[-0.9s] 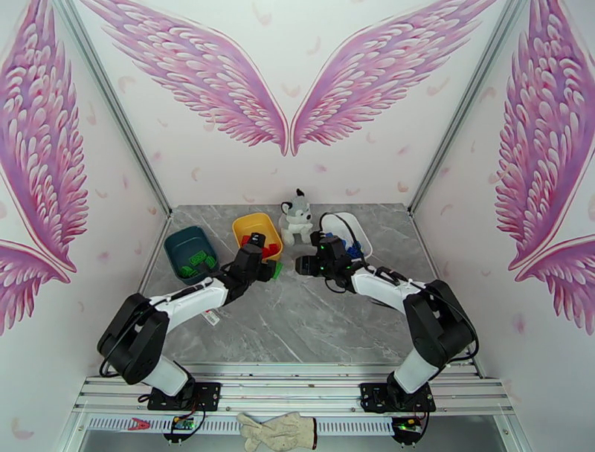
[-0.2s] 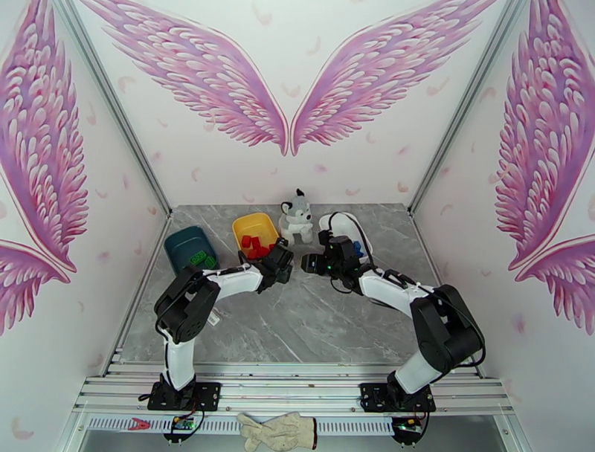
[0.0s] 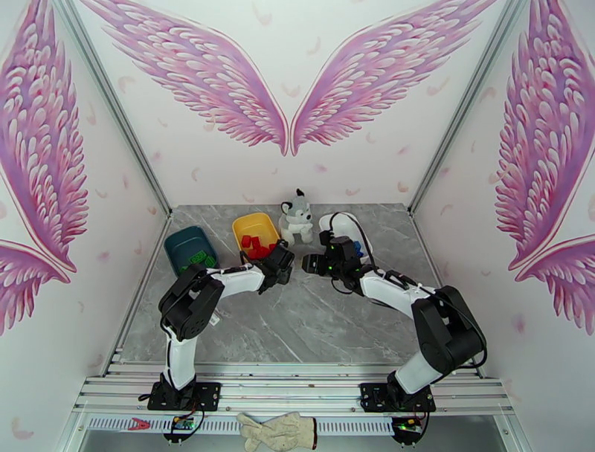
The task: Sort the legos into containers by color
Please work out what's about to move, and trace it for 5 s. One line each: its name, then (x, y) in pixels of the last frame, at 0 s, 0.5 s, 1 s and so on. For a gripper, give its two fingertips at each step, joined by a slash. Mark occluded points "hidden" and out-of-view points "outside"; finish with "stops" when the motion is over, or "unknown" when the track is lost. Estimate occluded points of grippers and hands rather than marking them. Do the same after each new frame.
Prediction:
left gripper: (282, 264)/(286, 277) (281, 268)/(288, 280) (280, 269)/(285, 279) (249, 261)/(253, 270) (206, 252)/(211, 262) (208, 250)/(214, 262) (244, 265)/(250, 278) (261, 274)/(267, 286) (261, 271)/(269, 281) (262, 269)/(271, 276) (236, 265)/(245, 272)
right gripper: (304, 268)/(305, 259) (304, 267)/(305, 258) (303, 267)/(304, 258) (285, 275)/(285, 265) (268, 281)/(267, 271) (267, 282)/(266, 273) (282, 277)/(281, 267) (291, 272)/(291, 262) (293, 271)/(294, 261) (295, 270)/(296, 260) (286, 273)/(286, 264)

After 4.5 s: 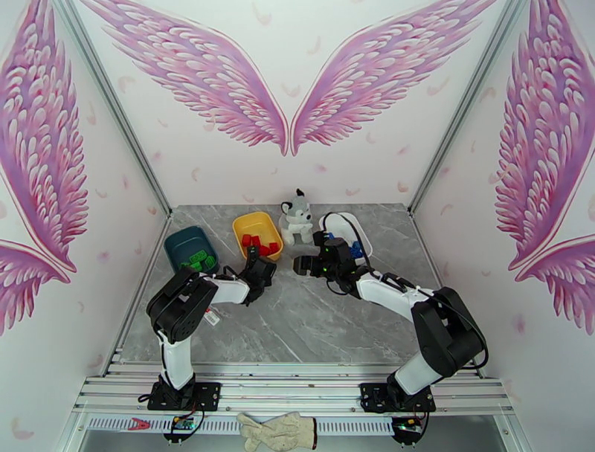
left gripper: (262, 269)/(271, 276) (236, 265)/(245, 272) (210, 261)/(220, 268) (188, 255)/(201, 260) (185, 241)/(204, 242) (181, 227)/(208, 223) (171, 250)/(204, 244) (167, 264)/(203, 257) (171, 268)/(207, 261) stops
right gripper: (295, 270)/(296, 260) (286, 273)/(286, 264) (277, 277)/(276, 268) (273, 278)/(272, 268) (287, 268)/(287, 256) (302, 258)/(303, 245) (338, 251)/(366, 249) (355, 250)/(392, 253) (355, 261)/(392, 264) stops

